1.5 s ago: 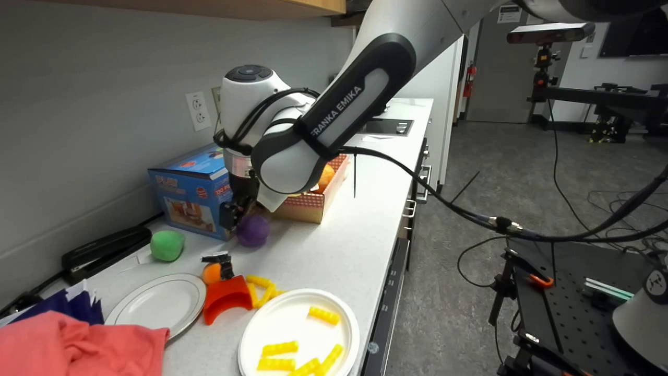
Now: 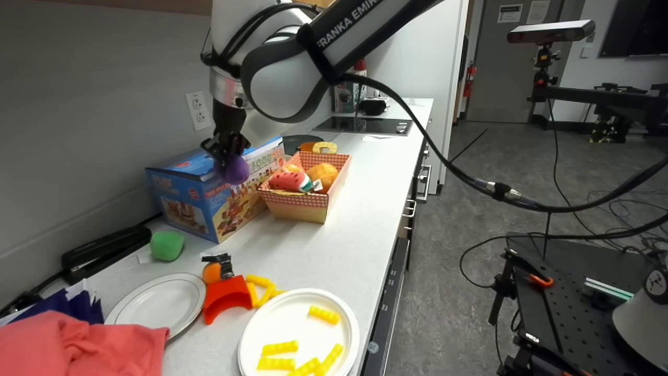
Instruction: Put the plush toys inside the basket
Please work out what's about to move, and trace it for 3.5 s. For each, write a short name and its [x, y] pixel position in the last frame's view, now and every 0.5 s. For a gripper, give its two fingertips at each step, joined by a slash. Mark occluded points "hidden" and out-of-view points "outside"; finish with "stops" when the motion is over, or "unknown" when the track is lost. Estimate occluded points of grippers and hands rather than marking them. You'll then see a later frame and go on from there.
purple plush toy: [235, 169] [275, 140] [310, 139] [317, 159] [318, 162] [325, 170] stops
gripper: [233, 164]/[226, 169] [277, 134]/[270, 137] [311, 134]/[305, 137] [320, 152]/[309, 157] [318, 139]/[290, 151] [311, 123]/[280, 135] [329, 121]/[299, 132] [337, 122]/[308, 133]

